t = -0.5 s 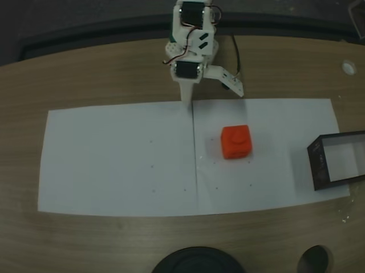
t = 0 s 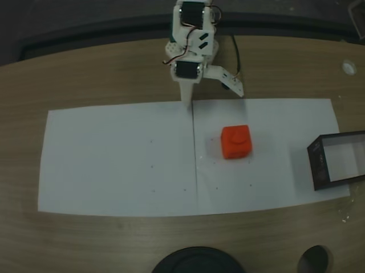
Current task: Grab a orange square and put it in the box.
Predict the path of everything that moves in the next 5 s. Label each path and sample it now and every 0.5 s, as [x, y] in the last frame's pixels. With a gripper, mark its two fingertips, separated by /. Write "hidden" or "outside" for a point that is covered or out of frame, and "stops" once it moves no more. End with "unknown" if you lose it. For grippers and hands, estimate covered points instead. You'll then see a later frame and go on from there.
orange cube block: [236, 142] [236, 142] [236, 142] [236, 142] [236, 142] [237, 143] [258, 159] [300, 167] [324, 167] [348, 158] [354, 145]
gripper: [187, 108]/[187, 108] [189, 108]/[189, 108] [202, 122]/[202, 121] [237, 109]/[244, 112] [243, 126]/[253, 144] [245, 142]/[251, 159] [264, 154]/[271, 164] [330, 141]/[342, 146] [350, 148]/[361, 152] [357, 147]/outside [364, 131]/outside

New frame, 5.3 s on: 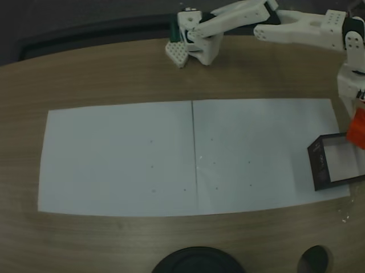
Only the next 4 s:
orange cube block: [362, 129] [360, 137] [359, 143] [356, 147] [357, 159] [362, 162] stops
gripper: outside outside outside outside [364, 135]/outside [256, 42]/[256, 42] outside outside outside

